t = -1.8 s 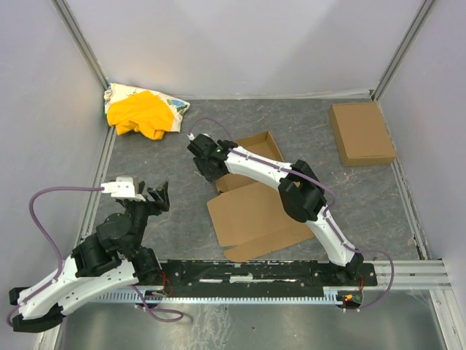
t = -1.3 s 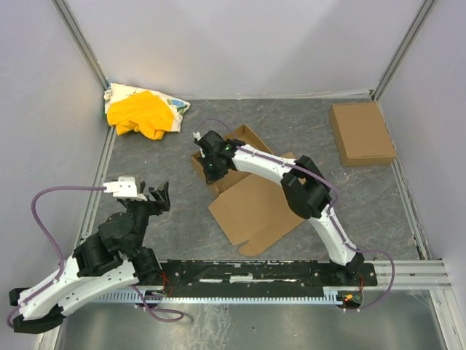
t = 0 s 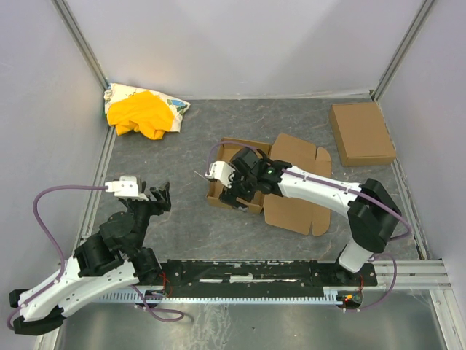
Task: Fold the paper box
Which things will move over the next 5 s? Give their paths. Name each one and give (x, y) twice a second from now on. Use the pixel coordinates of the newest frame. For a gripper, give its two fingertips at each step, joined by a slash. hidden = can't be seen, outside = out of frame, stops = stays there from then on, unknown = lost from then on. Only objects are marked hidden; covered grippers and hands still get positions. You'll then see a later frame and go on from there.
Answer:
brown cardboard box with hinged lid: (271, 183) (271, 183) (263, 187) (261, 189) (261, 189) (261, 189) (261, 189) (253, 192) (240, 196) (246, 193) (248, 192)
robot's right gripper: (233, 207)/(239, 186) (218, 202)/(220, 196) (228, 226)/(228, 226) (245, 237)/(241, 223) (247, 205)/(247, 205) (255, 203)/(275, 212) (261, 212)/(273, 219) (266, 218)/(270, 220) (278, 206)/(281, 206) (277, 186)/(287, 185) (277, 202)/(292, 202)

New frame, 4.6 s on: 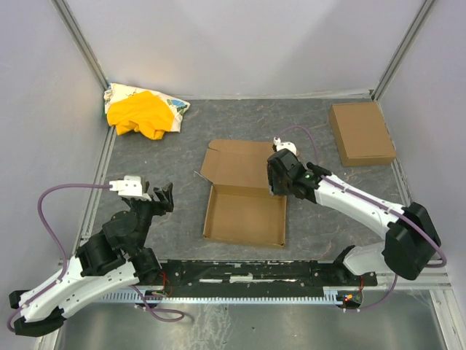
brown cardboard box with hinged lid: (248, 192) (248, 192) (249, 187) (249, 184) (249, 184) (249, 184) (249, 184) (249, 180) (249, 176) (252, 184) (252, 186)
robot's left gripper: (149, 182)/(172, 182) (149, 182)/(172, 183) (157, 181)/(184, 185) (185, 169)/(211, 170) (173, 131)/(192, 120) (185, 161)/(198, 154) (187, 161)/(200, 155) (184, 142)/(198, 138) (199, 123)/(218, 130) (214, 116)/(232, 135) (225, 120)/(237, 142)
robot's right gripper: (271, 188)/(284, 187) (277, 209)/(289, 209) (285, 206)/(285, 206) (282, 192)/(301, 192) (302, 147)/(318, 153) (290, 160)/(305, 166) (289, 161)/(290, 162) (297, 160)/(297, 160) (291, 155)/(291, 155) (298, 173)/(298, 173) (295, 171)/(295, 171)

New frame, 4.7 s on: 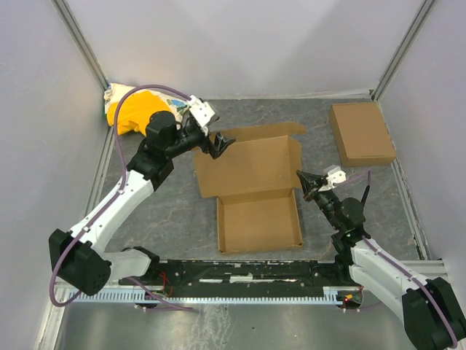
brown cardboard box with hinged lid: (253, 186) (251, 187) (253, 178) (254, 172) (251, 185) (248, 196) (250, 198) (252, 204) (253, 208) stops
robot's left gripper: (219, 117)/(235, 139) (230, 125)/(239, 142) (237, 138)/(237, 139) (235, 136)/(235, 137) (241, 154)/(241, 154) (239, 156)/(239, 156) (241, 157)/(241, 157) (246, 164)/(246, 164) (248, 174)/(248, 174) (246, 176)/(246, 177) (245, 176)/(245, 177)
robot's right gripper: (297, 171)/(297, 171) (295, 171)/(295, 171) (294, 172)/(295, 172) (298, 161)/(314, 158) (314, 161)/(330, 164) (295, 175)/(306, 176) (286, 178)/(294, 178) (289, 188)/(296, 189) (303, 194)/(312, 195) (297, 197)/(307, 196) (298, 192)/(308, 189)

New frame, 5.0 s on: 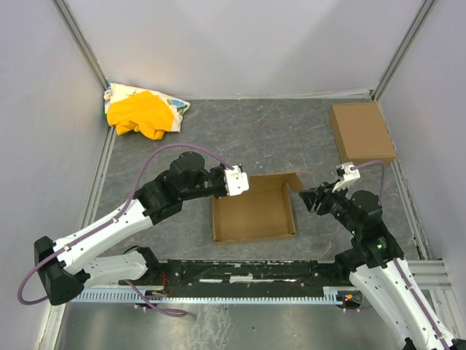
brown cardboard box with hinged lid: (254, 207) (254, 206) (260, 196) (263, 188) (264, 186) (262, 187) (261, 187) (263, 193) (262, 197) (261, 204) (259, 205)
robot's left gripper: (245, 176)/(245, 177) (246, 173)/(247, 174) (242, 151)/(248, 165) (190, 140)/(208, 150) (185, 157)/(208, 166) (196, 159)/(214, 171) (212, 164)/(221, 170) (222, 170)/(228, 175) (219, 179)/(225, 183) (216, 188)/(222, 192) (216, 190)/(222, 193)
robot's right gripper: (298, 191)/(308, 189) (293, 185)/(301, 183) (300, 173)/(300, 173) (306, 166)/(306, 166) (307, 163)/(307, 163) (305, 164)/(305, 164) (302, 163)/(302, 163) (300, 165)/(300, 165) (302, 172)/(302, 172) (302, 183)/(302, 183) (300, 185)/(300, 185)

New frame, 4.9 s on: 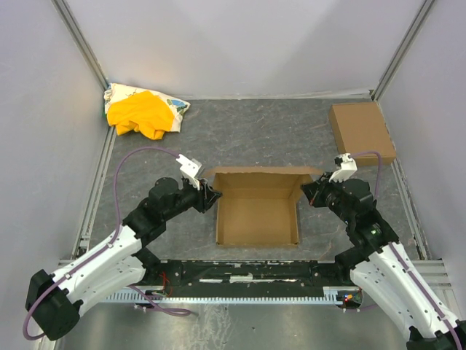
brown cardboard box with hinged lid: (259, 206) (256, 205) (265, 204) (273, 201) (279, 190) (284, 194) (283, 199) (281, 195) stops
robot's left gripper: (217, 189)/(222, 193) (215, 191)/(221, 194) (212, 193)/(218, 197) (205, 191)/(215, 198) (209, 161)/(220, 168) (214, 157)/(225, 165) (216, 167)/(226, 175) (217, 179)/(227, 185) (222, 187)/(231, 191) (225, 184)/(234, 188) (225, 184)/(234, 188)
robot's right gripper: (300, 185)/(300, 185) (294, 182)/(294, 182) (301, 191)/(301, 191) (320, 179)/(320, 179) (315, 167)/(315, 167) (321, 173)/(321, 173) (312, 189)/(317, 190) (313, 180)/(316, 181) (311, 173)/(312, 174) (310, 171)/(318, 172) (321, 182)/(333, 183)

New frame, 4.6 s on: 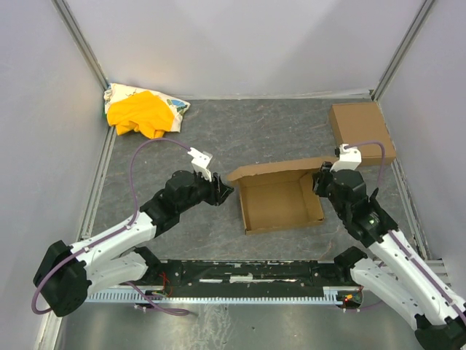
robot's left gripper: (225, 184)/(234, 188) (225, 184)/(234, 188) (225, 183)/(233, 187) (224, 182)/(233, 187) (220, 180)/(229, 184) (220, 182)/(230, 187) (219, 180)/(228, 185) (221, 181)/(230, 186) (223, 197)/(230, 201) (235, 195)/(241, 199) (242, 184)/(249, 188)
robot's right gripper: (313, 173)/(321, 174) (323, 184)/(335, 185) (323, 181)/(335, 182) (321, 170)/(338, 175) (322, 167)/(333, 178) (318, 158)/(323, 167) (317, 157)/(317, 158) (318, 156)/(318, 157) (317, 154)/(317, 154) (310, 148)/(310, 148) (309, 149)/(309, 149)

